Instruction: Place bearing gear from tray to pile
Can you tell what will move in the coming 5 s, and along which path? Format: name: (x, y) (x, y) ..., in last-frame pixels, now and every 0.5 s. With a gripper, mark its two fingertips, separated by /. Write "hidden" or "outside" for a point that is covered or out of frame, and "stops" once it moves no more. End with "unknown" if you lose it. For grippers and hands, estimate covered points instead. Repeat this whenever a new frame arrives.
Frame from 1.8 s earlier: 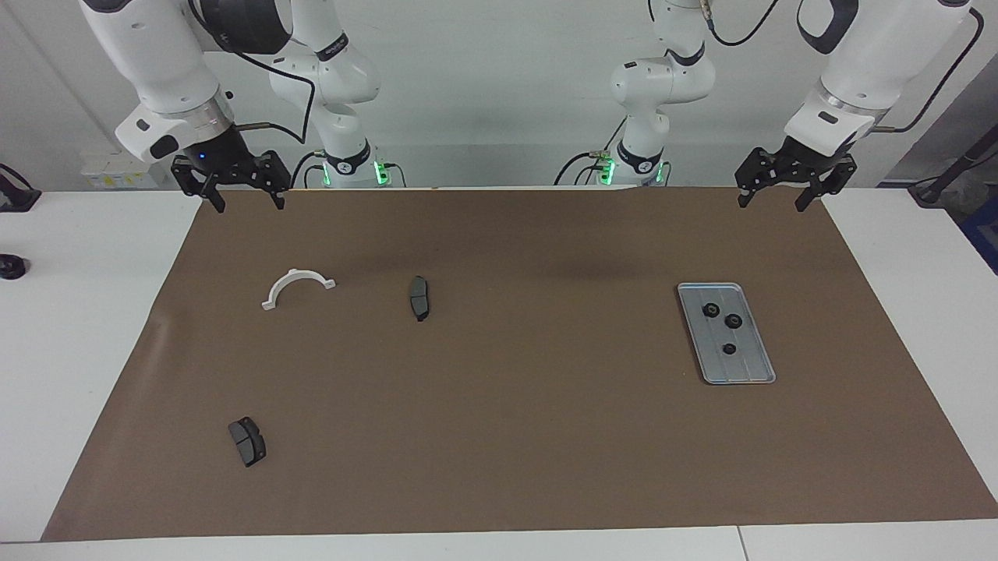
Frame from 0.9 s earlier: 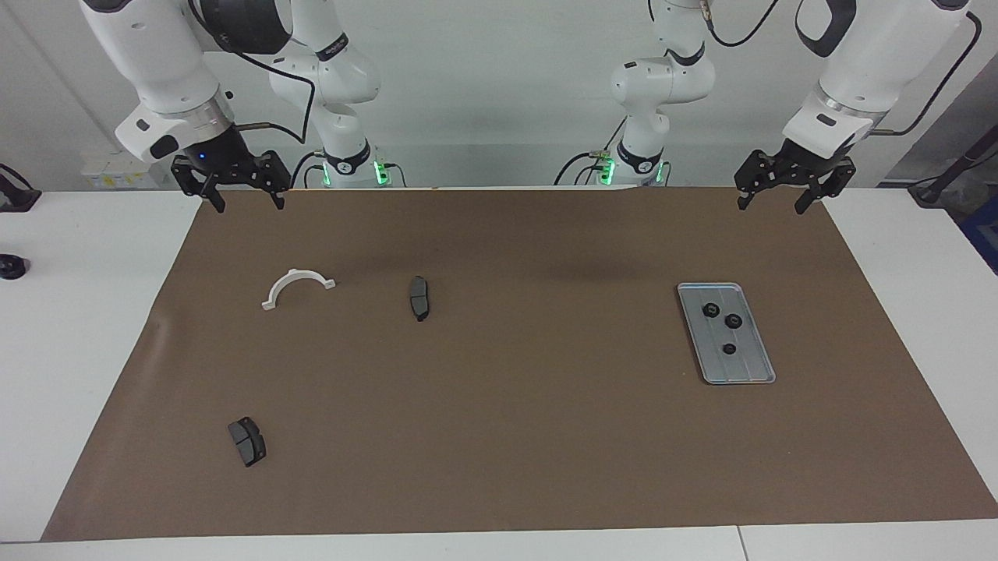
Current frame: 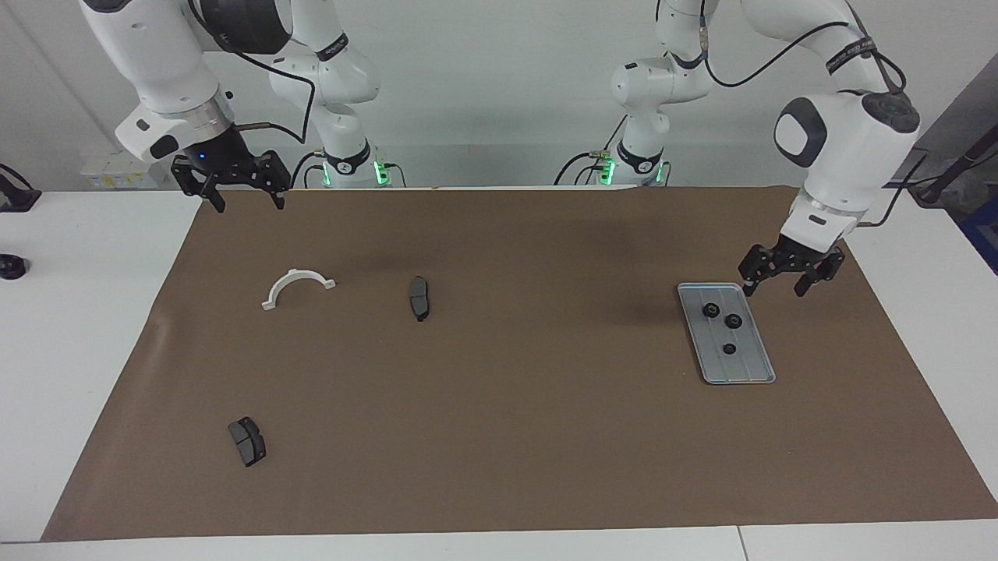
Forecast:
small black bearing gear: (728, 347) (728, 347) (728, 347) (728, 347) (728, 347) (730, 345) (729, 330) (625, 321) (566, 341) (528, 355) (530, 357)
robot's left gripper: (752, 292)/(799, 291) (733, 334)/(776, 333) (726, 346)/(747, 345) (722, 346)/(743, 346) (721, 347)/(739, 347) (726, 345)/(736, 345) (706, 317)/(717, 315) (572, 330)/(581, 327) (529, 354)/(536, 348) (528, 358)/(536, 353) (524, 359)/(546, 343)
robot's right gripper: (224, 208)/(279, 205) (224, 208)/(279, 205) (224, 208)/(279, 205) (224, 208)/(279, 205) (222, 208)/(278, 206) (219, 208)/(274, 206) (222, 208)/(277, 206) (218, 209)/(273, 208) (213, 211)/(269, 210) (209, 211)/(264, 211) (205, 210)/(259, 212)

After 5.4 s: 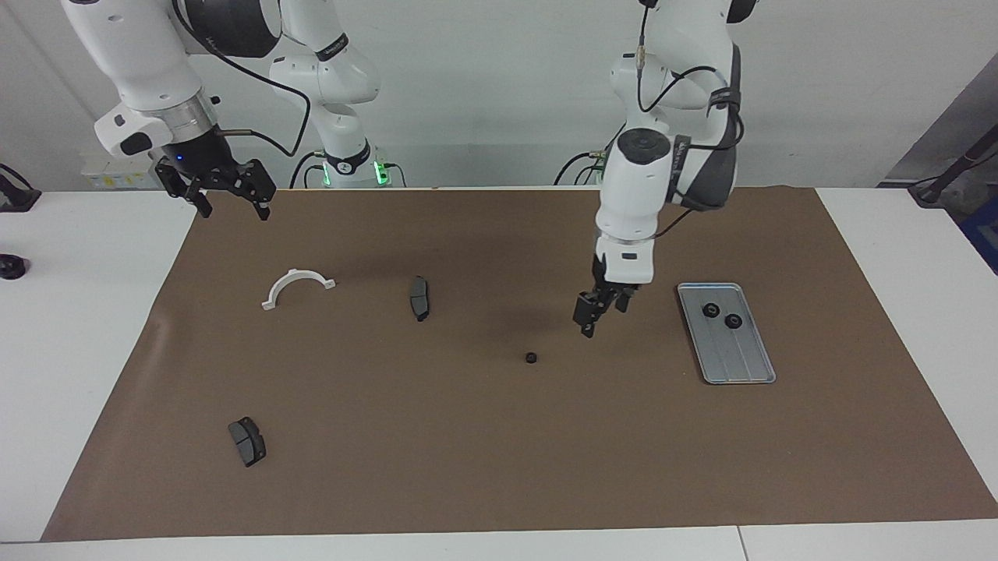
small black bearing gear: (530, 357) (530, 357) (530, 357) (530, 357) (530, 357) (530, 357) (530, 357) (530, 357) (529, 358) (521, 362) (430, 401)
large black bearing gear: (733, 321) (733, 321) (733, 321) (733, 321) (729, 324) (737, 320) (742, 307) (736, 295) (716, 294) (681, 297) (595, 307)
robot's left gripper: (588, 335)/(618, 312) (696, 320)/(728, 297) (743, 315)/(765, 298) (734, 325)/(753, 310) (731, 331)/(748, 317) (734, 326)/(745, 319) (750, 304)/(763, 297) (733, 296)/(748, 289) (728, 296)/(743, 289) (687, 301)/(701, 294) (595, 311)/(609, 305)
robot's right gripper: (209, 213)/(262, 216) (243, 241)/(299, 240) (330, 321)/(384, 323) (441, 361)/(491, 364) (495, 362)/(541, 365) (502, 359)/(539, 361) (512, 354)/(547, 355) (512, 359)/(541, 359) (520, 360)/(536, 360) (519, 364)/(530, 364) (425, 401)/(437, 403)

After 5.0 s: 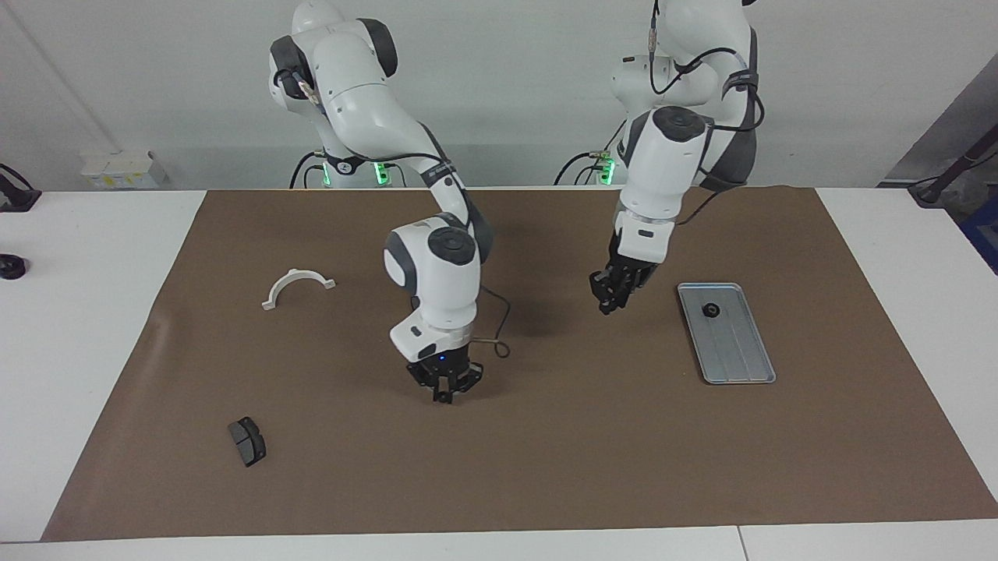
small black bearing gear: (443, 397) (350, 414) (319, 415) (308, 412) (298, 410) stops
large black bearing gear: (605, 307) (536, 316) (520, 325) (520, 328) (519, 332) (519, 332) (519, 332) (519, 332) (519, 332) (510, 337) (498, 343)
large black bearing gear: (711, 310) (711, 310) (711, 310) (711, 310) (711, 310) (711, 310) (711, 310) (711, 310) (727, 305) (696, 311) (649, 319)
robot's left gripper: (606, 311)/(619, 305) (525, 326)/(537, 320) (514, 337)/(539, 322) (600, 327)/(628, 304) (711, 319)/(743, 300) (717, 312)/(745, 296) (708, 312)/(724, 303) (711, 312)/(722, 306) (730, 306)/(742, 300) (713, 302)/(726, 296) (653, 318)/(665, 312)
robot's right gripper: (437, 398)/(449, 400) (329, 414)/(341, 417) (286, 407)/(299, 412) (274, 393)/(314, 407) (376, 377)/(422, 386) (467, 353)/(512, 357) (498, 334)/(537, 335) (496, 336)/(531, 335) (502, 333)/(532, 332) (505, 334)/(526, 333) (501, 339)/(516, 338)

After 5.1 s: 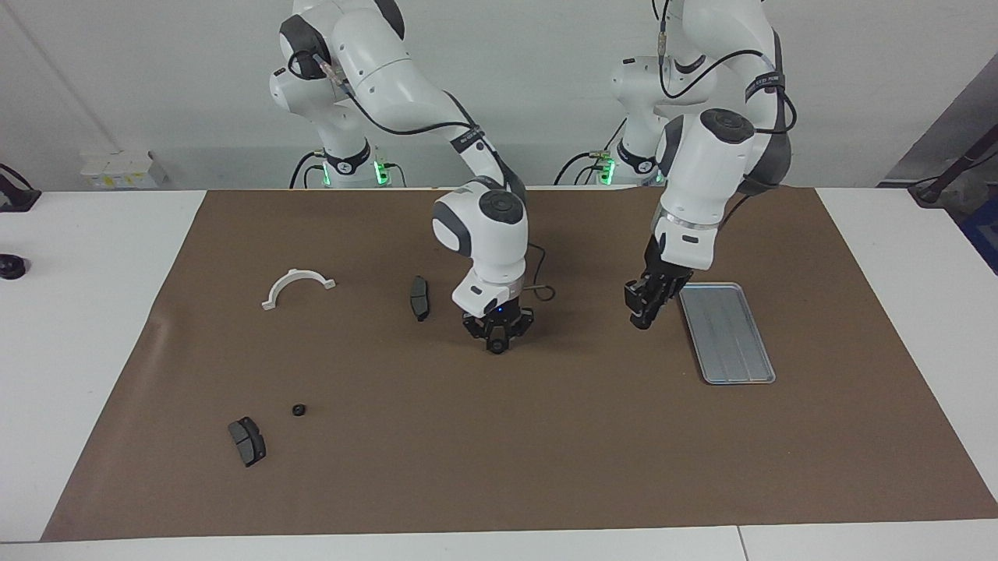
large black bearing gear: (496, 344) (400, 384) (329, 401) (340, 396) stops
large black bearing gear: (641, 321) (572, 331) (524, 341) (518, 346) (518, 346) (518, 346) (518, 346) (518, 346) (518, 346) (515, 346) (506, 352)
robot's left gripper: (640, 323)/(653, 317) (541, 331)/(553, 325) (517, 349)/(527, 342) (529, 353)/(559, 332) (621, 333)/(661, 317) (684, 292)/(734, 289) (729, 242)/(782, 241) (741, 220)/(794, 221) (737, 217)/(789, 219) (741, 204)/(794, 208) (743, 204)/(796, 208)
robot's right gripper: (491, 346)/(506, 345) (370, 392)/(387, 393) (317, 399)/(334, 401) (324, 386)/(350, 390) (366, 375)/(406, 378) (471, 348)/(509, 346) (503, 343)/(537, 339) (501, 347)/(532, 343) (501, 348)/(528, 345) stops

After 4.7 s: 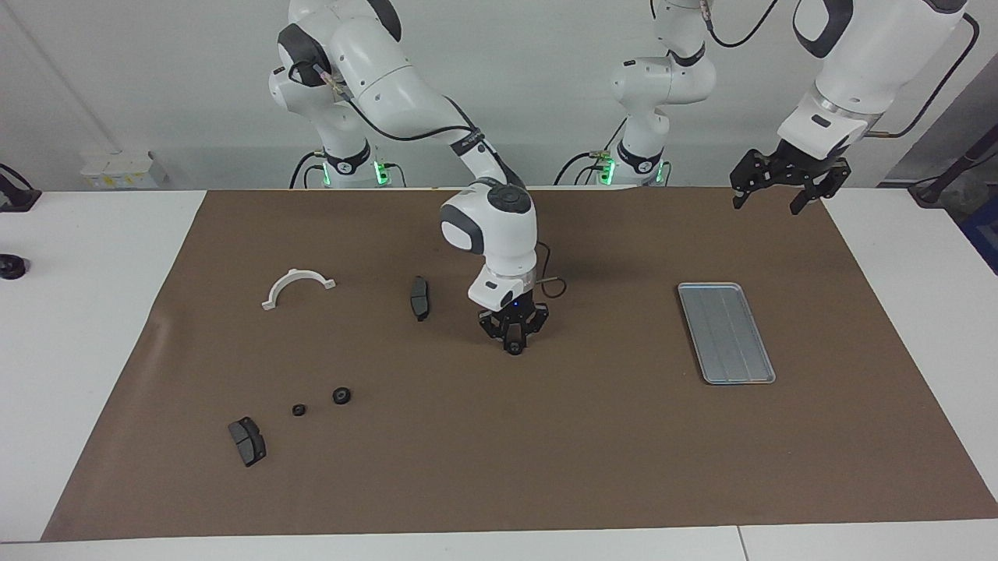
large black bearing gear: (513, 346) (499, 357) (382, 404) (320, 421) (287, 435) (298, 450) (320, 462) stops
robot's right gripper: (505, 348)/(522, 345) (487, 360)/(503, 359) (377, 403)/(394, 402) (291, 424)/(309, 423) (284, 429)/(303, 428) (280, 451)/(300, 450) (290, 452)/(332, 450) (277, 399)/(323, 400) (269, 263)/(322, 265) (244, 212)/(301, 214) (246, 216)/(301, 217)

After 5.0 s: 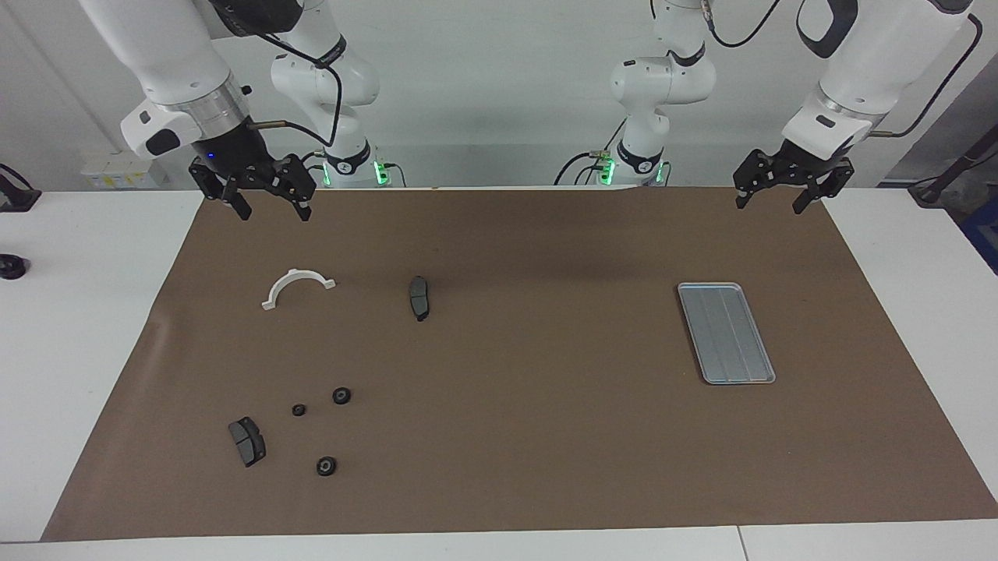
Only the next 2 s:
robot's right gripper: (248, 216)/(304, 217) (222, 216)/(276, 219) (170, 220)/(223, 226) (181, 225)/(236, 234) (212, 234)/(268, 237)

